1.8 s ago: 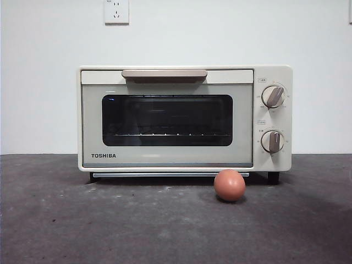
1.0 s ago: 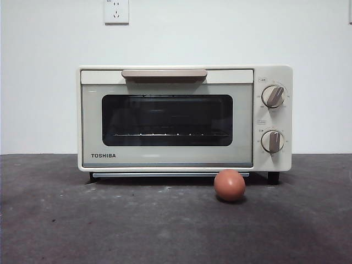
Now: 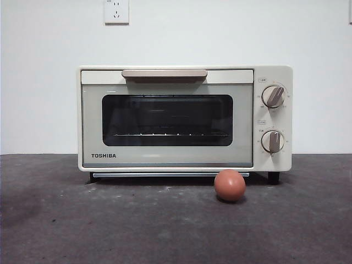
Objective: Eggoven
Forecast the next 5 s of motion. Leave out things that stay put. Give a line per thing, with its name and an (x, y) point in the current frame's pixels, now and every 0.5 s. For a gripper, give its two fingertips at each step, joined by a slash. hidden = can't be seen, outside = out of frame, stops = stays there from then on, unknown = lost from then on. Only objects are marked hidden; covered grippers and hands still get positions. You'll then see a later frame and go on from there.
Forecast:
brown egg: (229, 185) (229, 185) (229, 185) (229, 185) (229, 185) (231, 185) (244, 134) (287, 37) hidden hidden hidden
left gripper: outside outside outside outside outside outside (42, 21)/(39, 26) (96, 25)/(93, 30) (140, 48)/(137, 53) (152, 65)/(149, 69) (162, 68)/(159, 72)
right gripper: outside outside (232, 113)/(271, 127) (208, 171)/(248, 175) (209, 189)/(247, 191) (213, 196)/(246, 196) (223, 145)/(253, 148) (264, 40)/(292, 51) outside outside outside

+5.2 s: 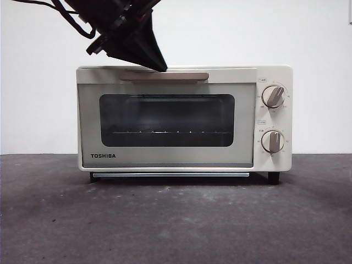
brown egg: hidden hidden hidden (223, 55) (206, 102) (199, 120) (198, 128) stops
toaster oven door: (167, 118) (165, 131) (163, 178) stops
left gripper: (167, 68)/(164, 72) (175, 85)/(171, 89) (170, 54)/(165, 58) (73, 2)/(70, 5) (31, 26)/(26, 32) (18, 15)/(13, 22) (11, 11)/(5, 18) (10, 12)/(4, 19) (10, 12)/(4, 19) (23, 36)/(18, 42) (42, 125)/(38, 130)
right gripper: outside outside (291, 0)/(317, 2) (201, 59)/(229, 73) (186, 109)/(213, 117) (181, 127)/(207, 132) (179, 135)/(208, 138) (179, 134)/(210, 138) (183, 124)/(214, 129) (198, 52)/(232, 65) outside

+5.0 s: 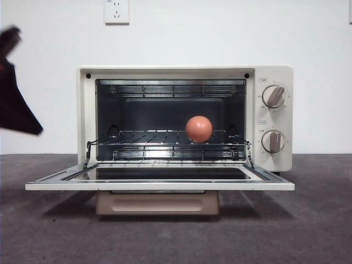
brown egg: (199, 129) (199, 129) (200, 127) (199, 120) (197, 123) stops
toaster oven door: (163, 180) (163, 180) (164, 172) (168, 128) (168, 118) stops
left gripper: (43, 130)/(39, 135) (57, 191)/(54, 196) (70, 186)/(67, 192) (90, 139)/(88, 144) (89, 98)/(88, 102) (69, 64)/(67, 69) outside outside outside outside outside

